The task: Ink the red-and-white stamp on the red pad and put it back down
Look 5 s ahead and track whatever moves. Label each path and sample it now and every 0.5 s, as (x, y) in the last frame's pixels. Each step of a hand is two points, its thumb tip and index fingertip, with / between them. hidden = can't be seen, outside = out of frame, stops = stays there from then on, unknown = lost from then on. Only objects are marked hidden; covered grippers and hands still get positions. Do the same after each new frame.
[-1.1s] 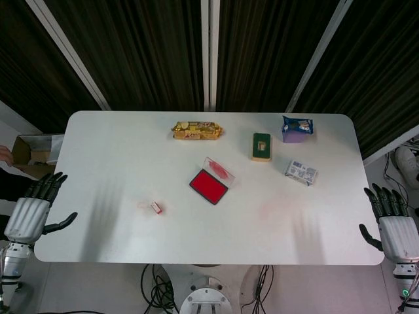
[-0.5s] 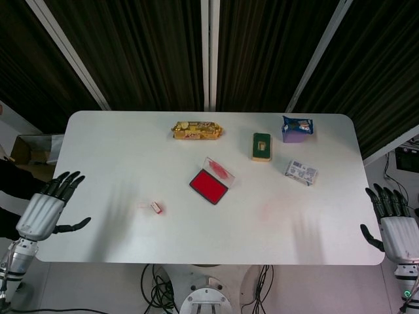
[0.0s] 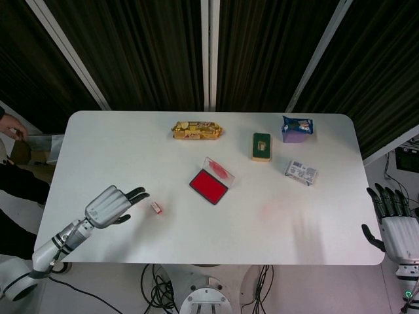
red-and-white stamp: (156, 208) (156, 208) (156, 208) (156, 208) (155, 207) (156, 206) (173, 196) (199, 187) (207, 184) (205, 181) (170, 178)
left robot hand: (130, 216)/(149, 195) (146, 219)/(164, 201) (152, 214)/(164, 203) (156, 212)/(164, 203) (155, 211)/(164, 202) (157, 211)/(164, 201) (173, 200)/(177, 192) (200, 192)/(204, 183) (208, 189)/(212, 180) (206, 186)/(210, 176) (171, 183)/(174, 174)

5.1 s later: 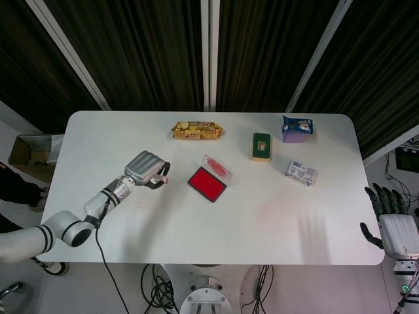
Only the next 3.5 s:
red-and-white stamp: (161, 178) (139, 198) (137, 205) (139, 205) (139, 205) (138, 208) stops
left robot hand: (162, 183)/(165, 174) (141, 201)/(142, 194) (138, 209)/(140, 201) (140, 207)/(144, 200) (139, 206)/(145, 198) (137, 209)/(144, 200) (135, 210)/(143, 201) (118, 207)/(118, 186)

